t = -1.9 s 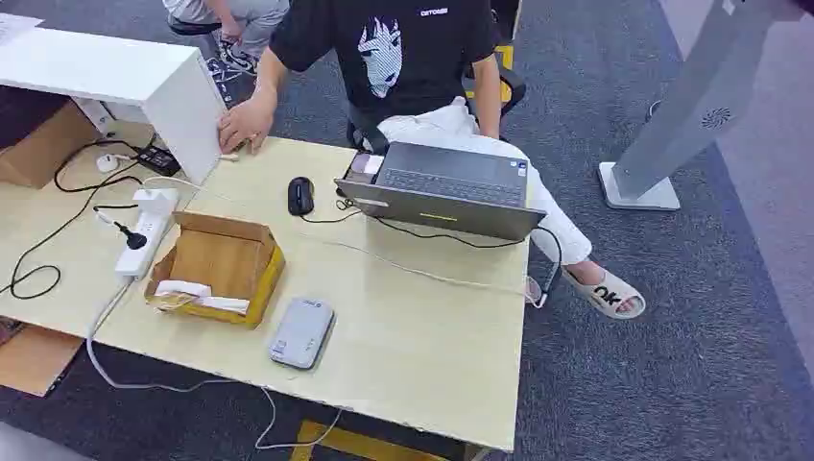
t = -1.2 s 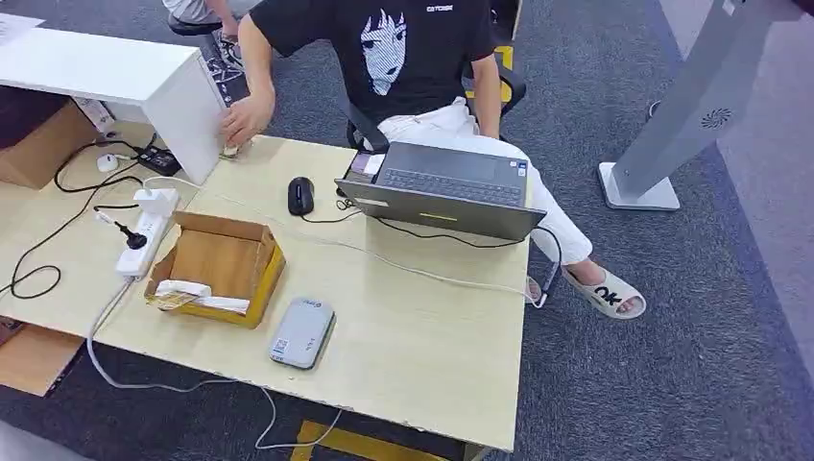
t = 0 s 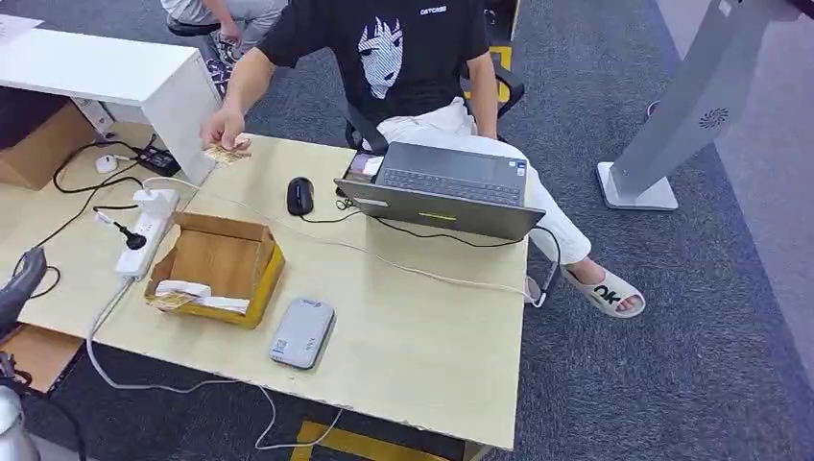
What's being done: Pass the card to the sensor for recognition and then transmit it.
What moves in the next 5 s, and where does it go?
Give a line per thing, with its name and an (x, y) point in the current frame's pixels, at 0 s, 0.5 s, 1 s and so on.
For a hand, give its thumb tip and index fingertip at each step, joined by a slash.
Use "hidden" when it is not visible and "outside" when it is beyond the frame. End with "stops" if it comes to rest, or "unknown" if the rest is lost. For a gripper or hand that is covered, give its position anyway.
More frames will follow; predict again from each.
gold card: (226, 154) (235, 169) (244, 185) (253, 200) (251, 204) (263, 246) (257, 280) (269, 298) (289, 311) (310, 326) (285, 296)
gray robot hand: (37, 252)/(3, 242) (107, 237)/(85, 226) (178, 222)/(167, 211) (248, 206)/(249, 195) (248, 206)/(248, 195) (262, 251)/(261, 239) (254, 284)/(256, 274) (266, 302)/(268, 291) (288, 314)/(291, 303) (314, 329)/(317, 317) (289, 299)/(290, 287)
human hand on the left: (229, 146)/(210, 148) (239, 162)/(223, 162) (249, 177)/(235, 176) (259, 192)/(248, 190) (336, 158)/(319, 171) (348, 148)/(355, 155) (348, 145)/(352, 154) (352, 153)/(363, 165) (349, 159)/(353, 172) (347, 157)/(349, 170) (343, 156)/(338, 167)

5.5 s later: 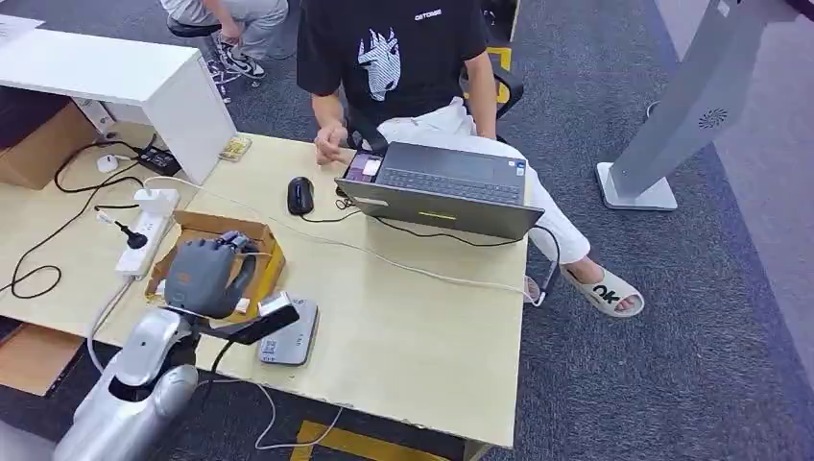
gold card: (249, 255) (184, 172) (205, 142) (263, 151) (285, 157) stops
gray robot hand: (251, 257)/(249, 247) (176, 176)/(177, 165) (152, 156)/(131, 101) (163, 215)/(136, 133) (154, 289)/(141, 209) (111, 327)/(104, 245) (53, 347)/(50, 261) (33, 353)/(29, 269) (65, 349)/(59, 268) (111, 329)/(107, 252) (155, 307)/(157, 234)
human hand on the left: (337, 154)/(326, 163) (213, 138)/(206, 152) (201, 133)/(194, 143) (254, 147)/(245, 156) (277, 156)/(264, 166) (280, 158)/(266, 167) (280, 161)/(269, 170) (280, 162)/(271, 171) (270, 155)/(259, 160) (259, 180)/(238, 187) (254, 213)/(226, 223)

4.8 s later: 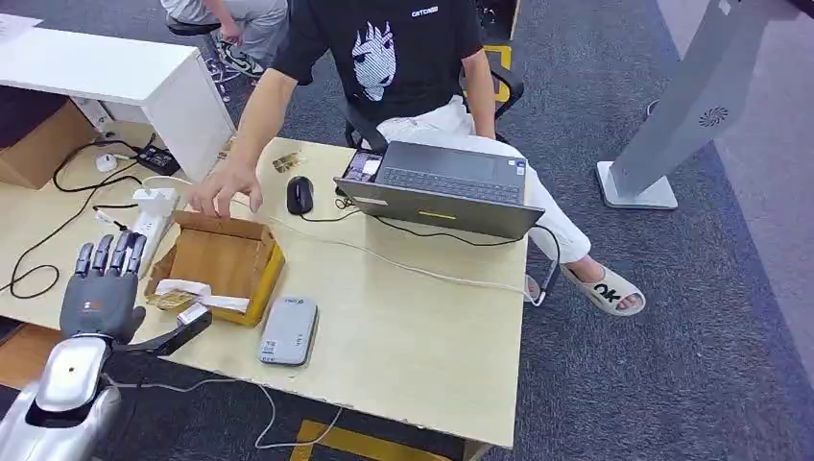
gray robot hand: (141, 311)/(140, 237) (177, 301)/(182, 229) (183, 307)/(198, 270) (179, 313)/(188, 294) (182, 313)/(190, 297) (184, 313)/(191, 297) (186, 311)/(194, 292) (190, 311)/(199, 284) (193, 312)/(203, 275) (195, 310)/(205, 278) (195, 306)/(204, 289)
human hand on the left: (254, 209)/(224, 218) (254, 220)/(229, 232) (254, 220)/(228, 232) (252, 220)/(225, 234) (251, 219)/(225, 233) (251, 217)/(227, 231) (252, 215)/(228, 229) (256, 213)/(231, 227) (259, 211)/(234, 225) stops

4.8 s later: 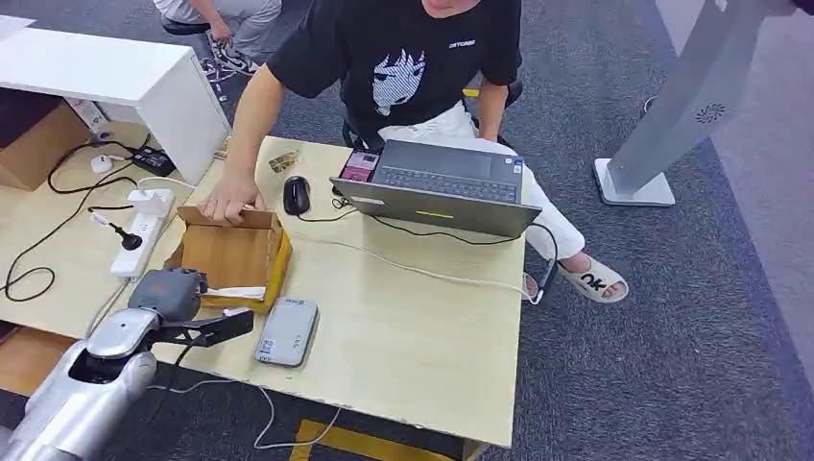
gray robot hand: (195, 307)/(203, 289) (196, 306)/(205, 289) (198, 306)/(207, 289) (201, 306)/(210, 291) (204, 306)/(213, 292) (206, 306)/(215, 292) (209, 306)/(224, 269) (211, 301)/(231, 249) (214, 290)/(230, 252) (217, 279)/(228, 256) (201, 243)/(209, 230)
human hand on the left: (261, 209)/(237, 223) (262, 209)/(238, 223) (265, 209)/(239, 223) (264, 209)/(238, 223) (263, 209)/(238, 223) (263, 209)/(238, 223) (264, 209)/(238, 222) (265, 207)/(238, 220) (266, 203)/(239, 216) (268, 199)/(240, 212) (264, 184)/(239, 197)

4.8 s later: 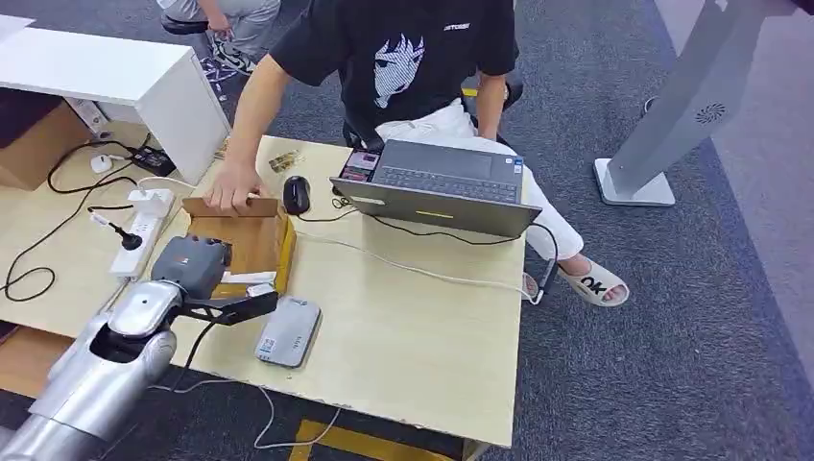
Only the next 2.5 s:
gold card: hidden (181, 183) (174, 176) (178, 165) (236, 152) (271, 144)
gray robot hand: (219, 273)/(228, 259) (173, 199)/(180, 186) (158, 177)/(165, 165) (155, 173)/(160, 153) (172, 191)/(167, 126) (182, 201)/(172, 111)
human hand on the left: (268, 196)/(240, 210) (258, 165)/(237, 178) (206, 152)/(200, 173) (169, 144)/(174, 171) (234, 140)/(231, 156) (272, 138)/(265, 146)

